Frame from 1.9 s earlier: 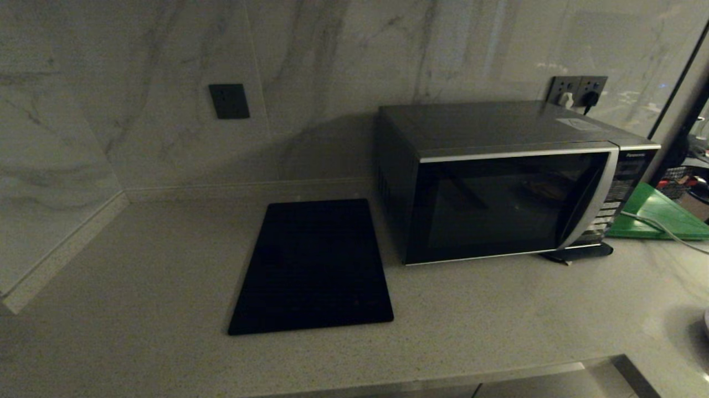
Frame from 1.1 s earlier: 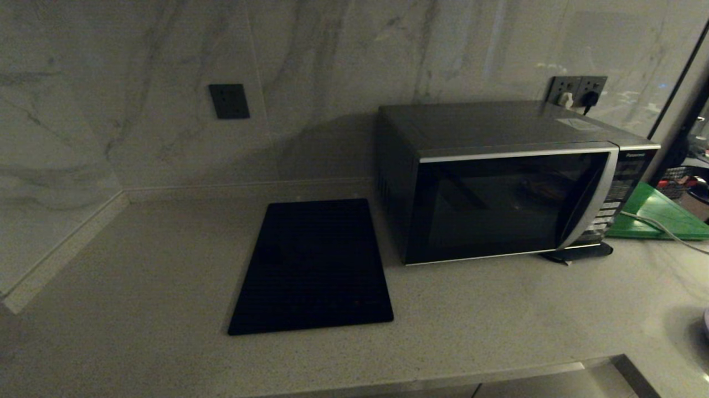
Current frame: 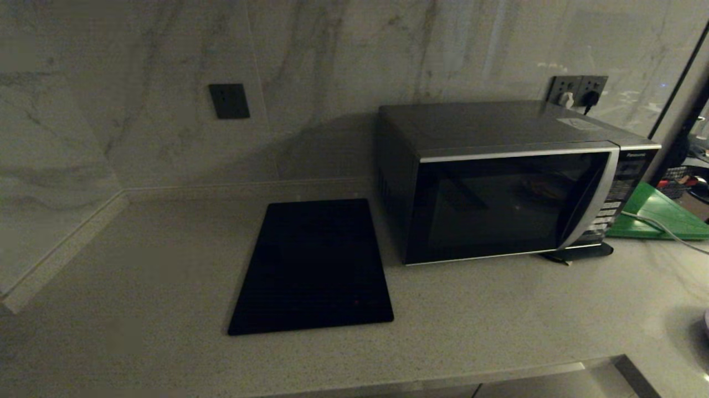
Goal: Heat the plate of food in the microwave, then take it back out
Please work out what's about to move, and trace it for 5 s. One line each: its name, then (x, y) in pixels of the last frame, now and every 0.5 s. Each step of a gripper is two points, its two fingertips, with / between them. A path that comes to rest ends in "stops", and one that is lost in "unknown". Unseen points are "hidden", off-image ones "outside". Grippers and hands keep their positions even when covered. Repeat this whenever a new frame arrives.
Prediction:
robot's right gripper: outside outside outside outside (703, 211)/outside (630, 204)/(688, 231) (604, 185)/(659, 214) (601, 179)/(654, 211) (585, 188)/(635, 218) (570, 189)/(616, 216) (573, 190)/(618, 217)

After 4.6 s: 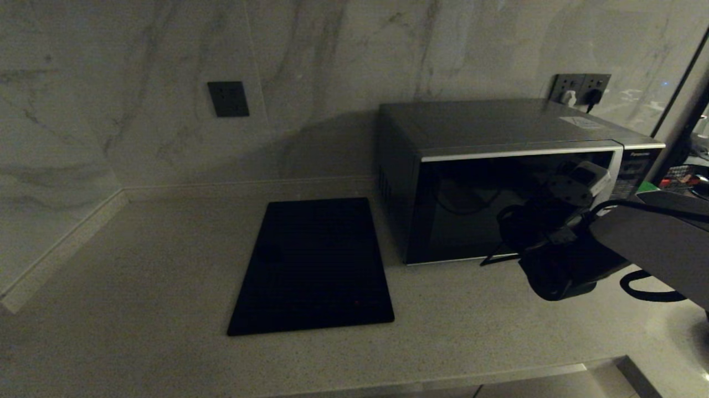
robot's right gripper: (570, 189)/(616, 217) (574, 190)/(619, 217) (580, 194)/(625, 221) (581, 195)/(625, 221) (582, 194)/(626, 221) (583, 194)/(627, 220) (584, 193)/(628, 219) (585, 193)/(630, 220) (586, 193)/(631, 220) (587, 193)/(631, 219) (594, 197)/(620, 212)

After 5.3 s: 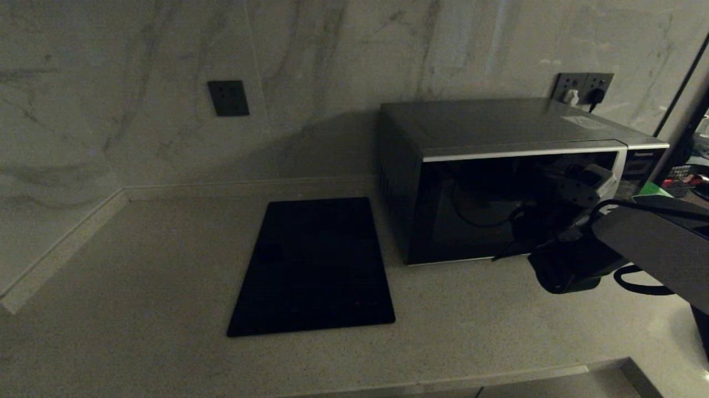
robot's right gripper: (597, 198)/(617, 210) (597, 199)/(617, 210) (597, 199)/(617, 211) (596, 201)/(614, 212) (596, 201)/(613, 211) (588, 196)/(618, 214) (582, 186)/(625, 211) (597, 158)/(660, 185) (691, 166)/outside outside outside

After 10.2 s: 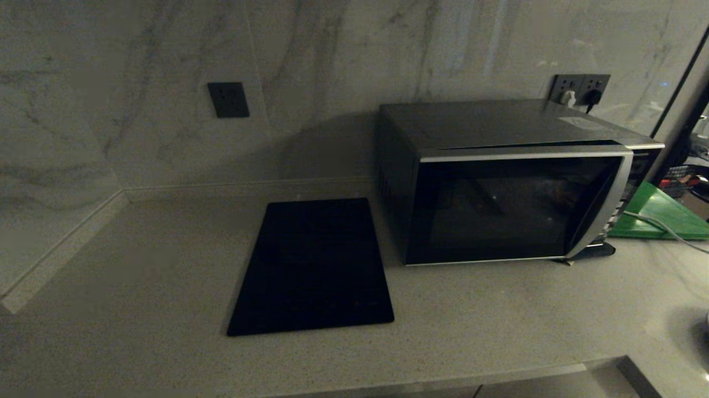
robot's right gripper: outside outside outside outside outside outside outside outside (689, 45)/(691, 46) (648, 70)/(649, 71) (629, 106)/(630, 107)

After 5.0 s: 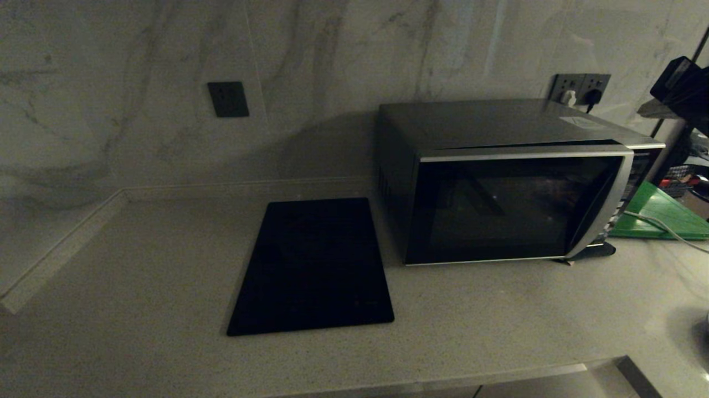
robot's right gripper: (629, 106)/(630, 107) (659, 78)/(660, 78) (643, 92)/(644, 93) (619, 112)/(620, 113) (606, 126)/(607, 126) (602, 122)/(603, 123) (594, 127)/(595, 128) (593, 130)/(594, 130) (594, 133)/(595, 134) (599, 142)/(601, 142) (610, 138)/(611, 139)

